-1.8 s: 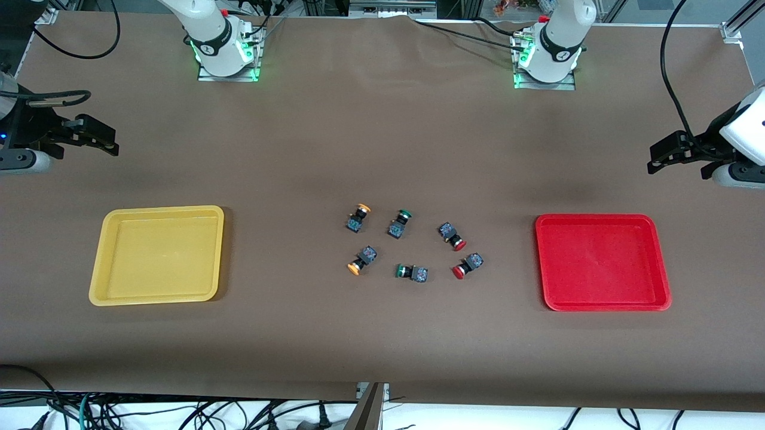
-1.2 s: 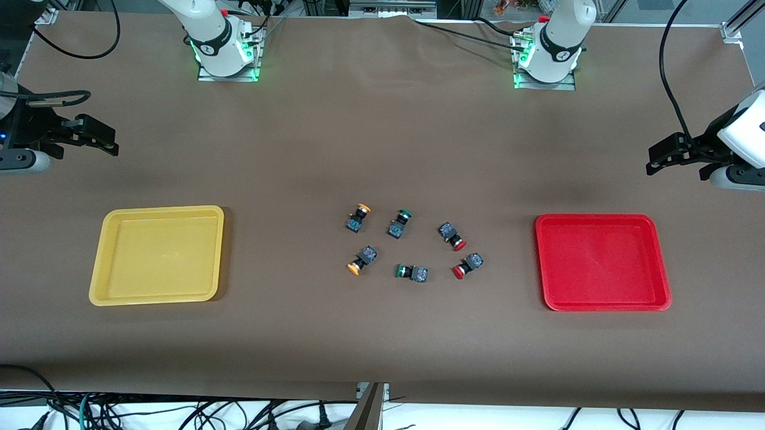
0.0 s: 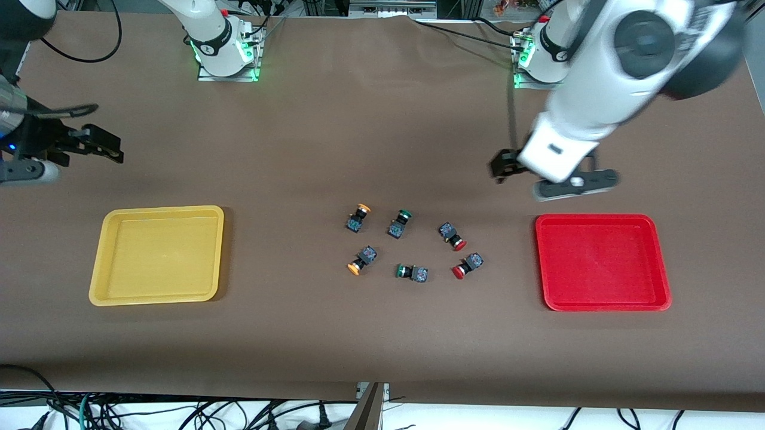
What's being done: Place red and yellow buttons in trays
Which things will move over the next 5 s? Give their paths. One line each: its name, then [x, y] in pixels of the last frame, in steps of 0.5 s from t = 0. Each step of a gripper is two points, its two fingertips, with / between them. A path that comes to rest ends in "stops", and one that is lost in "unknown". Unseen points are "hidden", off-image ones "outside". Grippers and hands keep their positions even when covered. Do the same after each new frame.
yellow push button: [357, 217] [357, 217] [357, 217] [357, 217] [357, 217] [357, 217] hidden hidden [296, 240] [197, 254] [147, 252]
red push button: [452, 237] [452, 237] [452, 237] [452, 237] [452, 237] [452, 237] [452, 237] [464, 235] [508, 232] [566, 233] [585, 240]
robot's left gripper: [499, 179]/[542, 172] [461, 201]/[495, 179] [475, 223]/[503, 196] [460, 254]/[483, 229] [447, 260]/[469, 238] [444, 256]/[466, 236] [449, 253]/[460, 243] [455, 253]/[465, 244] [498, 244]/[510, 237] [561, 245]/[575, 242] [575, 251]/[588, 251]
robot's right gripper: [70, 163]/[120, 160] [101, 200]/[145, 197] [162, 233]/[202, 236] [260, 239]/[293, 250] [318, 227]/[347, 240] [334, 222]/[362, 235] [343, 218]/[370, 230] [349, 224]/[361, 229] [290, 249]/[303, 252] [185, 265]/[199, 267] [132, 258]/[145, 260]

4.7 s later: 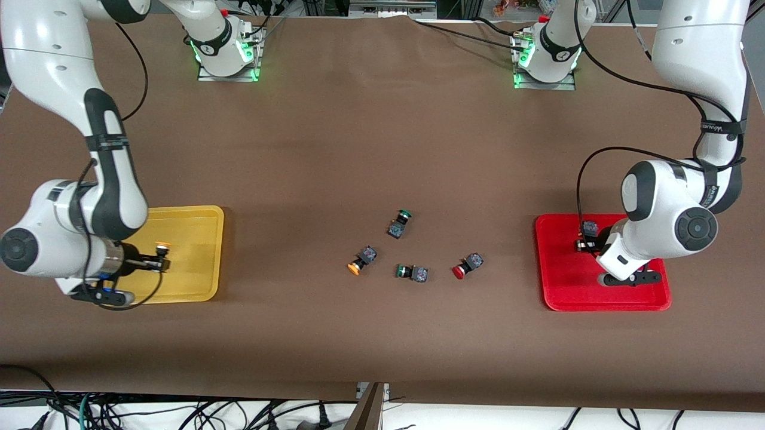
yellow push button: [159, 254] [140, 251] stops
yellow push button: [362, 260] [362, 260] [362, 260] [362, 260] [362, 260] [362, 260] [362, 260] [362, 260] [362, 260] [353, 264] [322, 276]
robot's left gripper: [577, 248]/[591, 247] [573, 254]/[586, 254] [573, 258]/[601, 258] [590, 264]/[626, 262] [541, 270]/[577, 269] [493, 253]/[528, 267] [474, 235]/[500, 258] [469, 242]/[493, 264] [466, 248]/[489, 270] [469, 257]/[482, 269] [472, 262]/[483, 271]
robot's right gripper: [153, 263]/[167, 265] [134, 257]/[147, 260] [132, 255]/[145, 258] [126, 261]/[155, 266] [197, 262]/[227, 272] [268, 248]/[293, 267] [326, 246]/[347, 267] [348, 241]/[370, 260] [355, 243]/[376, 261] [360, 252]/[370, 261] [320, 265]/[333, 272]

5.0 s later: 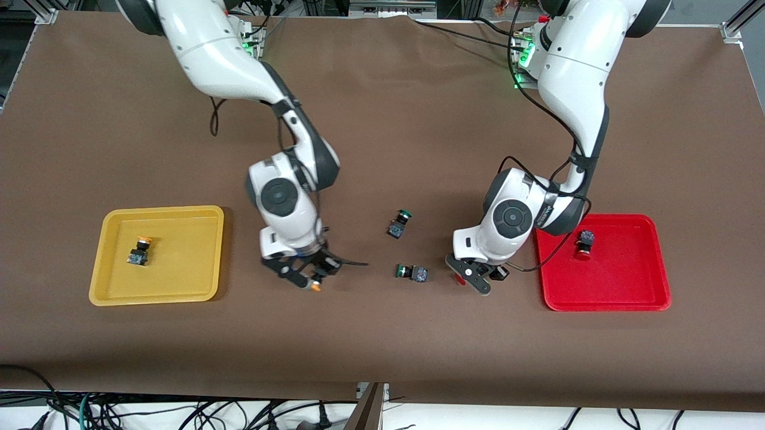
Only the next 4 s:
yellow push button: [322, 276] [231, 271] [175, 263] [175, 254] stops
red push button: [469, 271] [530, 272] [629, 263] [659, 258] [637, 256] stops
robot's left gripper: [472, 262]/[483, 272] [528, 259]/[542, 268] [625, 256]/[641, 260] [651, 251]/[666, 251] [628, 249]/[643, 247] [640, 256]/[672, 250] [681, 227]/[720, 221] [670, 181]/[715, 179] [654, 163]/[703, 164]
robot's right gripper: [318, 265]/[330, 272] [226, 262]/[242, 266] [166, 253]/[181, 255] [170, 245]/[184, 249] [157, 246]/[184, 253] [117, 247]/[155, 248] [84, 210]/[127, 211] [79, 178]/[125, 177] [46, 163]/[97, 161]

